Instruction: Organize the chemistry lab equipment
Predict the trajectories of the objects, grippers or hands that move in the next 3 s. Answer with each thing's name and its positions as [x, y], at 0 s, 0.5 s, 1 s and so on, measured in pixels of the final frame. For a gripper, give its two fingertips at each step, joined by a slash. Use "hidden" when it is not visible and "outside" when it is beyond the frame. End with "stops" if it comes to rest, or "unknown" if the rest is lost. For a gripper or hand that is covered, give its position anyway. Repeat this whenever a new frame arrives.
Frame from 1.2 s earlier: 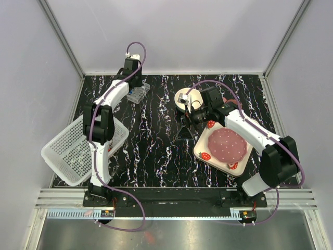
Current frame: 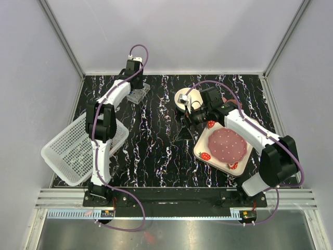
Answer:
robot's left gripper: [138, 86]/[139, 86] [138, 86]/[139, 86] [137, 90]/[140, 90] [135, 87]/[142, 88] [123, 79]/[140, 78] [90, 89]/[110, 87] [100, 126]/[118, 123]
robot's right gripper: [176, 139]/[179, 128] [176, 139]/[179, 128] [176, 139]/[179, 128] [176, 139]/[179, 128] [178, 136]/[183, 124] [202, 89]/[219, 78] [211, 87]/[230, 79]

